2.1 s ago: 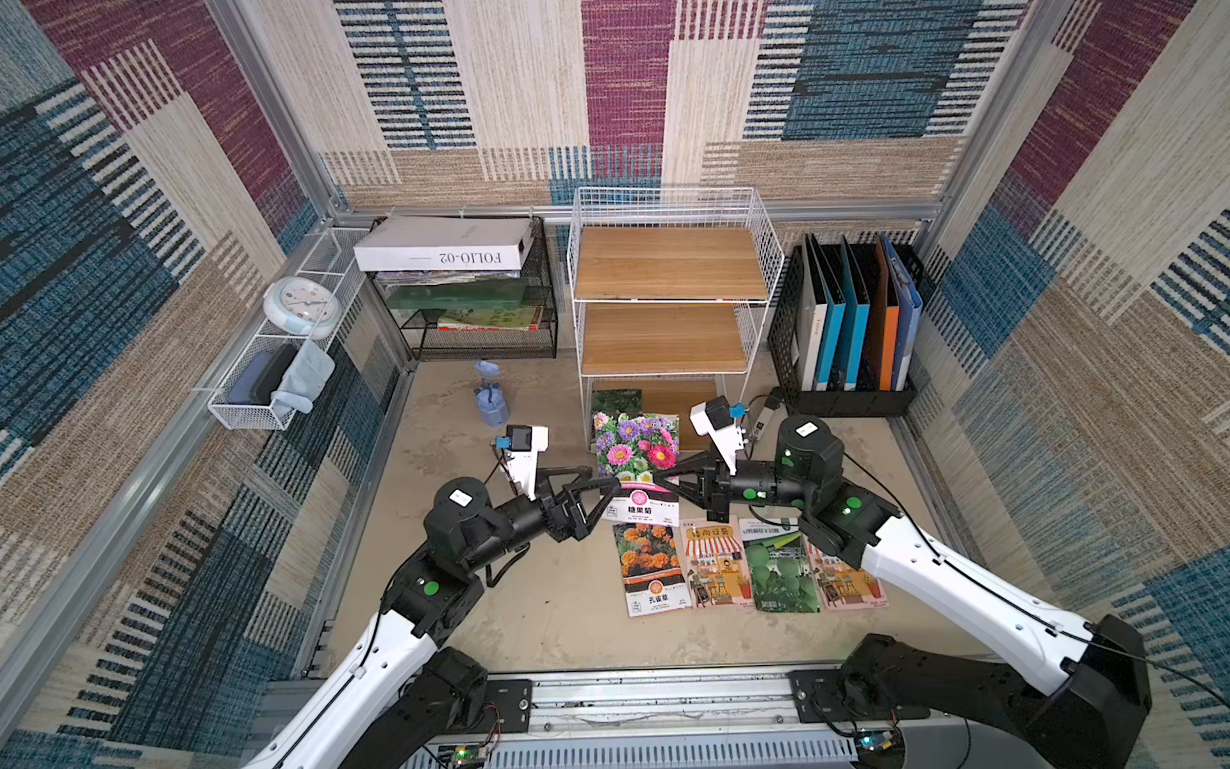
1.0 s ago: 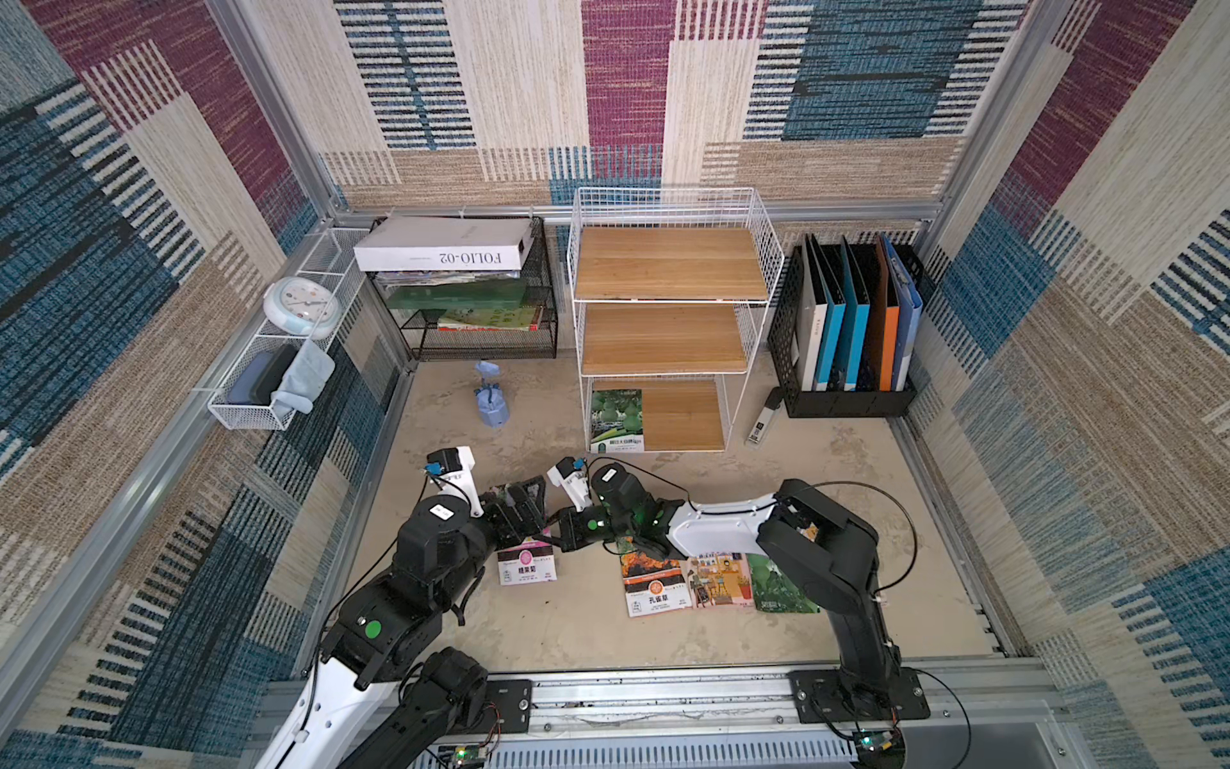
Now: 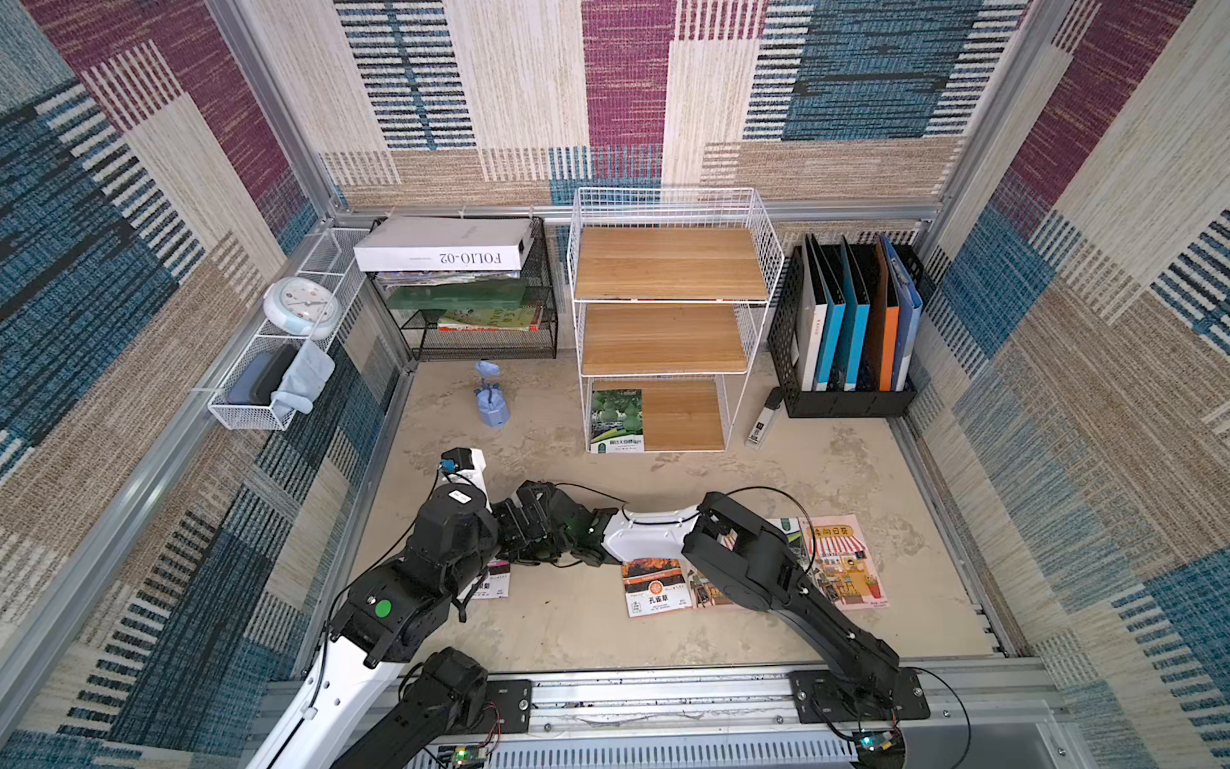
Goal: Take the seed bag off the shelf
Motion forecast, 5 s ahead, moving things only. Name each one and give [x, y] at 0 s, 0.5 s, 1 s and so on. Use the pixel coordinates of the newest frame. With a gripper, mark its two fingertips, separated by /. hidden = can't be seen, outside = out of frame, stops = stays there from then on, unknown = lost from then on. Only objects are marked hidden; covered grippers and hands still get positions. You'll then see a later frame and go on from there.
robot's left gripper: [498, 507]/[548, 490] [496, 508]/[546, 491] [500, 511]/[549, 495] [534, 514]/[577, 504] [536, 516]/[580, 502] [533, 521]/[578, 505] [534, 521]/[579, 505] [532, 523]/[577, 507] [529, 525]/[575, 509] [531, 527]/[576, 510] [544, 508]/[588, 487]
robot's right gripper: [497, 554]/[499, 554] [489, 550]/[507, 552] [522, 547]/[545, 548] [622, 500]/[642, 491] [647, 475]/[664, 452] [631, 459]/[641, 431] [626, 456]/[635, 429] [622, 451]/[629, 427] [623, 451]/[626, 443] [631, 453]/[632, 451] [642, 451]/[643, 449]

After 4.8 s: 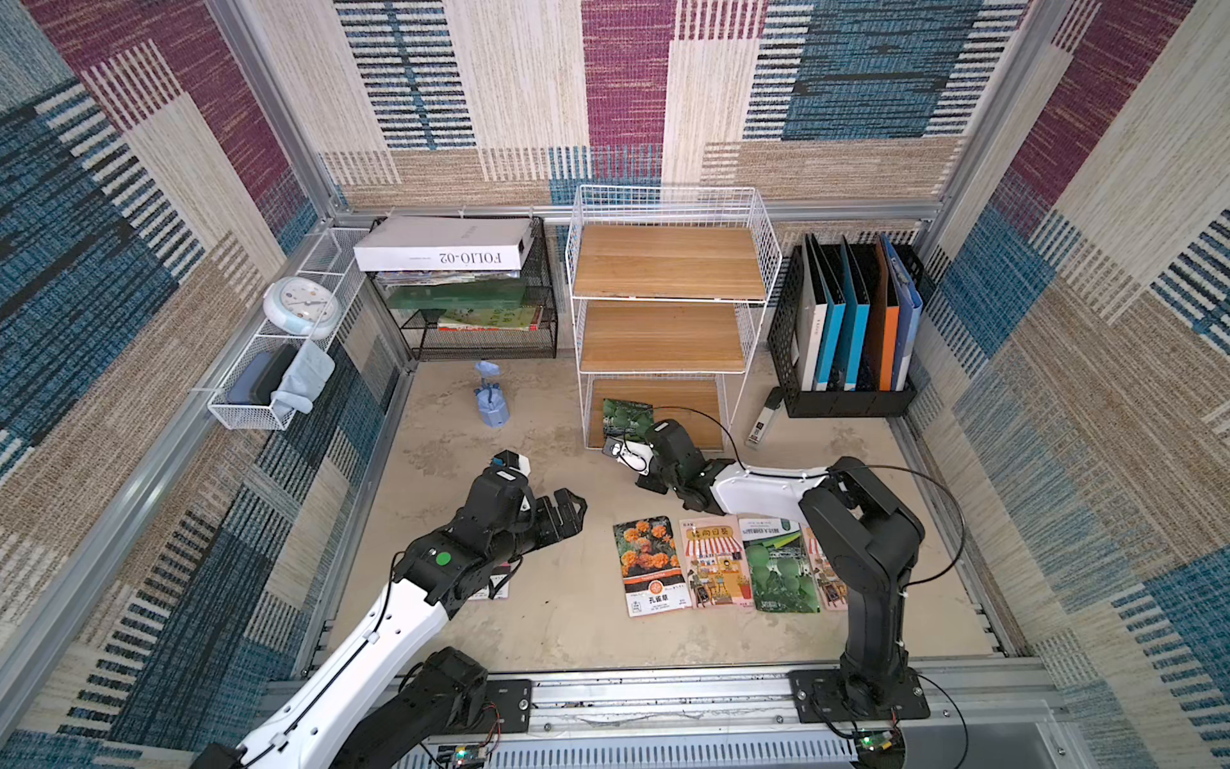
green gourd seed bag: [627, 429] [627, 427] [621, 429] [613, 442] [608, 444] [607, 438] [607, 439] [605, 445] [602, 452] [606, 450] [612, 448]
robot's left gripper: [539, 522]/[584, 504] [552, 490]/[591, 464] [578, 458]/[609, 427] [585, 450]/[607, 411] [588, 454]/[608, 414] [600, 434]/[603, 429] [602, 435]/[603, 433] [605, 436]/[606, 434] [596, 445]/[598, 445] stops
robot's right gripper: [638, 453]/[639, 452] [646, 449]/[647, 447] [654, 444]/[655, 442] [649, 459]/[650, 457] [642, 455]/[643, 453] [629, 468]/[630, 466] [623, 486]/[636, 457] [633, 519]/[657, 471] [640, 468]/[669, 441] [639, 467]/[652, 437] [631, 468]/[630, 441]

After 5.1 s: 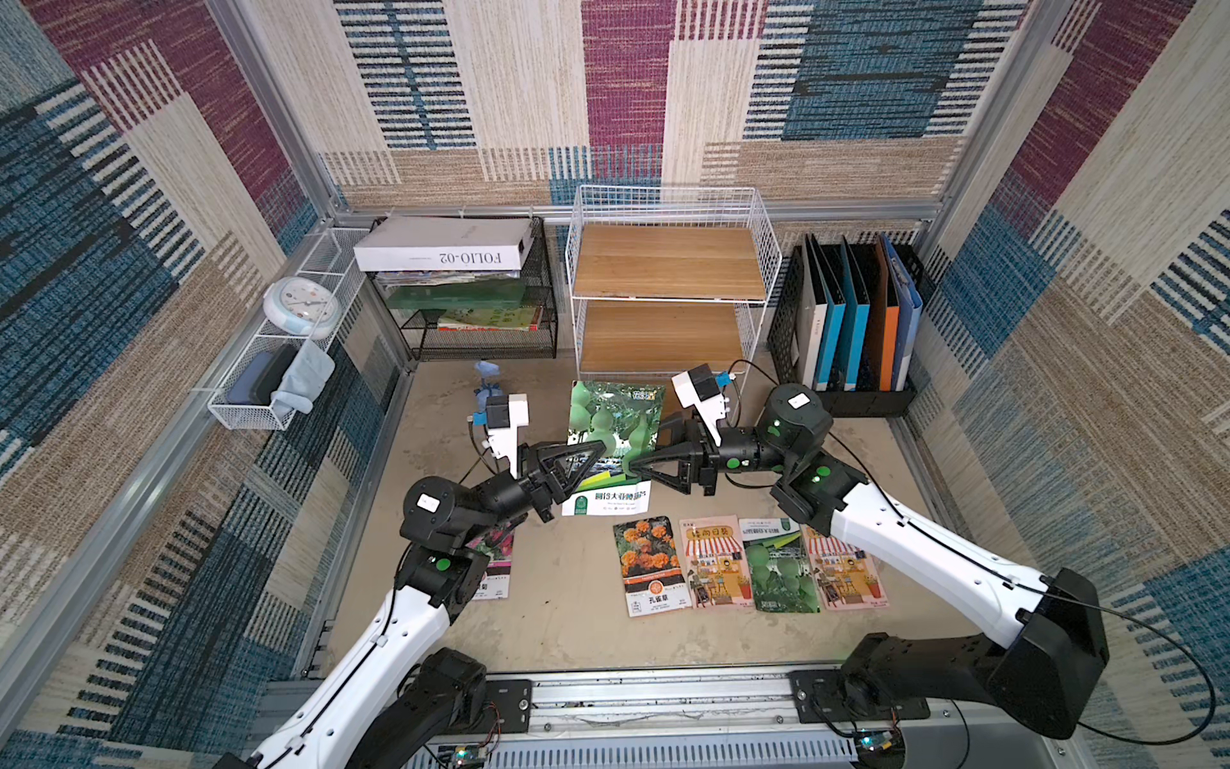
green gourd seed bag: [613, 448] [615, 446] [602, 451] [576, 502] [566, 541] [560, 545] stops
robot's left gripper: [602, 444]/[603, 446] [603, 444]/[603, 445] [540, 438]/[577, 449] [496, 448]/[546, 445] [504, 452]/[554, 450] [511, 456]/[561, 454] [512, 456]/[562, 455] [512, 457]/[561, 456] [512, 457]/[562, 456] [489, 446]/[543, 442] [446, 469]/[492, 458]
robot's right gripper: [630, 463]/[627, 440] [625, 452]/[624, 450] [613, 443]/[613, 441] [578, 501]/[579, 501] [569, 540]/[571, 540] [556, 543]/[558, 543] [565, 547]/[571, 547] [565, 544]/[582, 543] [569, 537]/[597, 535] [594, 483]/[627, 476] [710, 452]/[746, 443]

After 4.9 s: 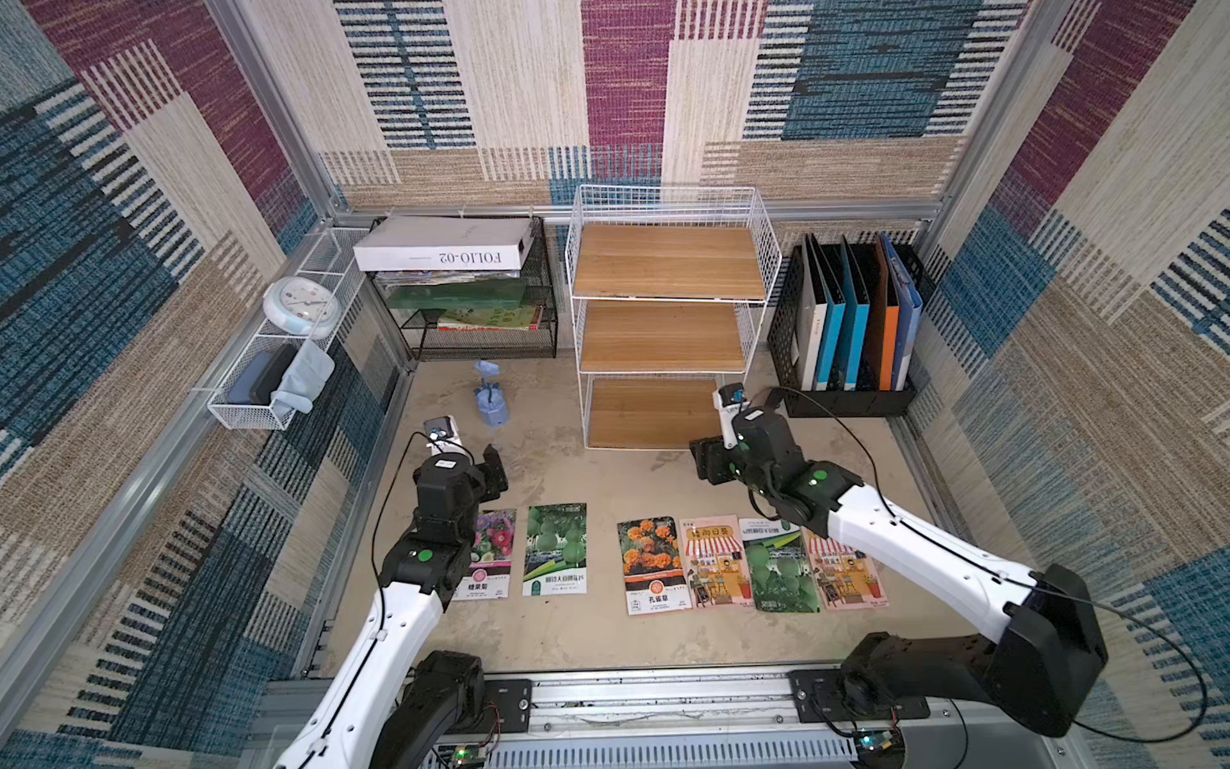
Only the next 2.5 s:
robot's left gripper: [443, 459]/[490, 448] [453, 488]/[500, 480] [458, 463]/[503, 457] [468, 462]/[516, 460] stops
robot's right gripper: [688, 446]/[723, 437] [778, 454]/[818, 450] [811, 469]/[853, 470] [803, 457]/[840, 458] stops

